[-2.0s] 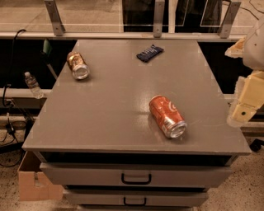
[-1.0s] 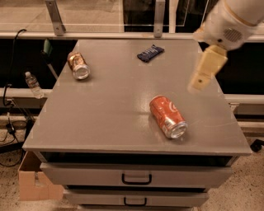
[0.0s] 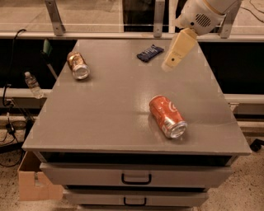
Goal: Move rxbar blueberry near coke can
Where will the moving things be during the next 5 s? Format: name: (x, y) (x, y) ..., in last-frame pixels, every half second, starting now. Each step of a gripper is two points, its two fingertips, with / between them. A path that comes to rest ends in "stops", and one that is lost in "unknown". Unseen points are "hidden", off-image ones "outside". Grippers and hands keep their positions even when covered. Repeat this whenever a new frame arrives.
dark blue rxbar blueberry: (150, 53) (150, 53) (150, 53) (150, 53) (150, 53) (150, 53) (150, 53) (150, 53) (150, 52) (150, 48) (151, 44)
robot gripper with yellow fingers: (165, 69)/(173, 23) (156, 60)/(168, 24) (149, 56)/(162, 28) (141, 55)/(155, 33) (136, 59)/(150, 42) (135, 62)/(148, 45) (137, 61)/(147, 48) (139, 60)/(146, 49) (142, 58)/(145, 50) (143, 53)/(146, 46) (144, 49)/(146, 42)

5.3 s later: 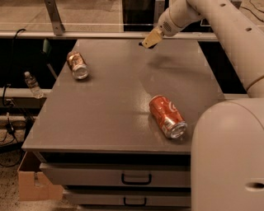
dark blue rxbar blueberry: (151, 41) (159, 49) (166, 59) (173, 71) (178, 82) (180, 89) (180, 94) (179, 98) stops
robot gripper with yellow fingers: (144, 46)/(146, 39) (153, 55)/(156, 47) (161, 66)/(163, 56) (170, 79)/(170, 66) (177, 90)/(172, 75) (182, 97)/(174, 81) (184, 103)/(173, 86) (183, 106)/(171, 89) (182, 107)/(170, 90) (194, 106)/(173, 75) (205, 96)/(185, 58)

